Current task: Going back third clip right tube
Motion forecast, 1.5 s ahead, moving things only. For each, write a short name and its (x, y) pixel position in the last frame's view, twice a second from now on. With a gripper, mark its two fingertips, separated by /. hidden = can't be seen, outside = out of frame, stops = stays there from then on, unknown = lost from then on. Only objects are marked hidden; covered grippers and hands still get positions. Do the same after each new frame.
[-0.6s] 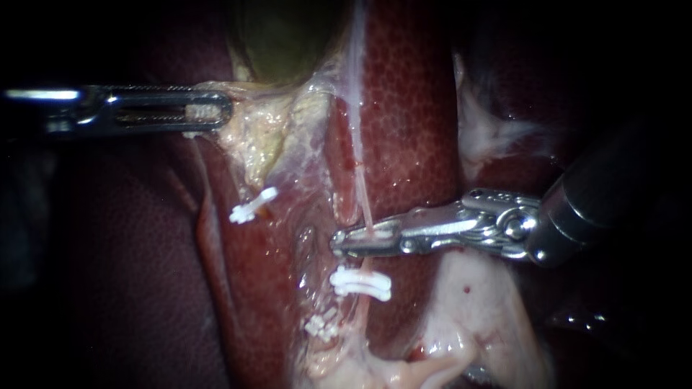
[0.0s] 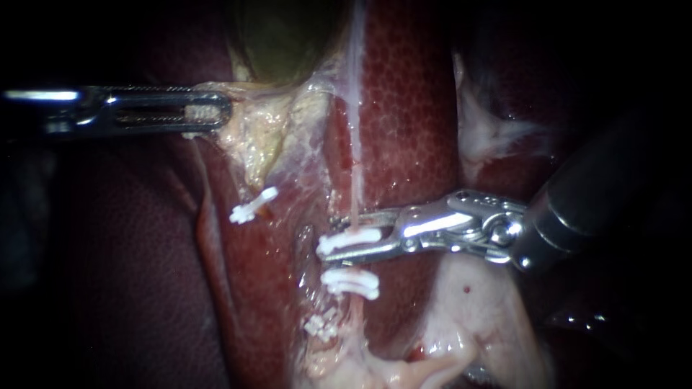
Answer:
white surgical clip: (253, 205) (253, 205) (253, 205) (283, 216)
left gripper: (230, 104)/(228, 119) (230, 105)/(228, 120) (231, 106)/(229, 121) (255, 127)/(253, 142)
right gripper: (329, 227)/(321, 259) (355, 219)/(341, 267) (389, 204)/(386, 262) (404, 197)/(404, 261)

